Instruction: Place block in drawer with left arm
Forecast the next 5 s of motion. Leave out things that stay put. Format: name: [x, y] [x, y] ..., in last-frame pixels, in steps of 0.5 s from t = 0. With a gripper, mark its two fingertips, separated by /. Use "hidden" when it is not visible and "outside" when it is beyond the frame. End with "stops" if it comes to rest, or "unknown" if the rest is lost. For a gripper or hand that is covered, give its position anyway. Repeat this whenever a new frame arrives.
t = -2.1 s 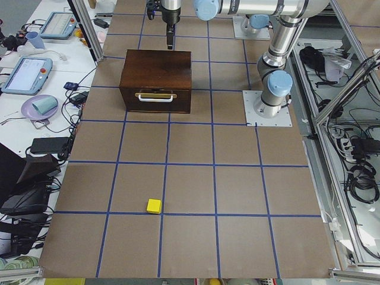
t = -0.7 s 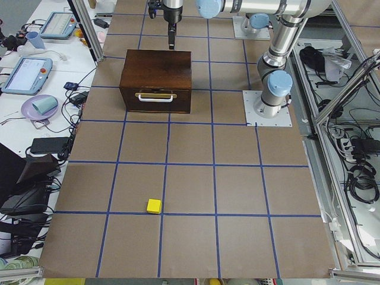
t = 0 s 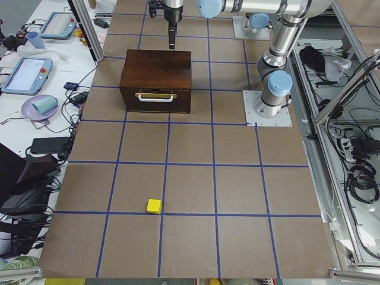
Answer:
robot's left gripper: [172, 49]/[172, 37] [170, 51]/[171, 38] [165, 58]/[165, 45] [156, 83]/[158, 69] [150, 105]/[152, 89] [151, 112]/[152, 96] [153, 115]/[154, 98] [154, 115]/[154, 99] [154, 116]/[154, 101] [154, 122]/[154, 106] [155, 127]/[154, 111]

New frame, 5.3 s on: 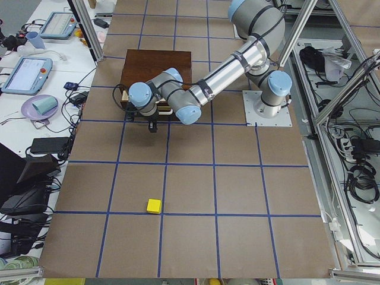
robot's left gripper: [156, 129]/[155, 113] [156, 131]/[155, 115] [156, 132]/[156, 117] [156, 133]/[156, 118] [155, 134]/[156, 119] [154, 136]/[156, 121] [155, 139]/[157, 124] [157, 142]/[158, 127] [156, 140]/[157, 124] [156, 137]/[157, 121] [156, 147]/[156, 131]

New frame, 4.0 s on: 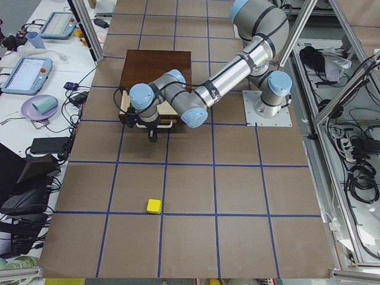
robot's left gripper: [156, 140]/[157, 124] [156, 137]/[157, 121] [155, 147]/[156, 130] [156, 163]/[156, 145] [150, 187]/[153, 167] [146, 206]/[152, 186] [148, 212]/[154, 192] [148, 214]/[155, 195] [148, 215]/[156, 197] [149, 214]/[155, 199] [149, 211]/[154, 200]

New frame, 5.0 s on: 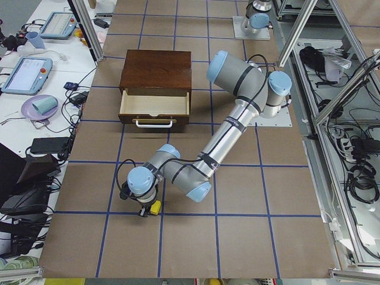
yellow block: [154, 207] [154, 184] [153, 162] [153, 139] [153, 122] [152, 106] [153, 101] [154, 104] [154, 107] stops
robot's left gripper: [149, 211]/[154, 200] [151, 199]/[156, 188] [151, 173]/[155, 162] [150, 144]/[152, 133] [149, 118]/[149, 109] [150, 106]/[150, 97] [152, 108]/[152, 99] [154, 110]/[153, 101] [154, 108]/[154, 93] [161, 92]/[161, 76] [170, 72]/[169, 57]

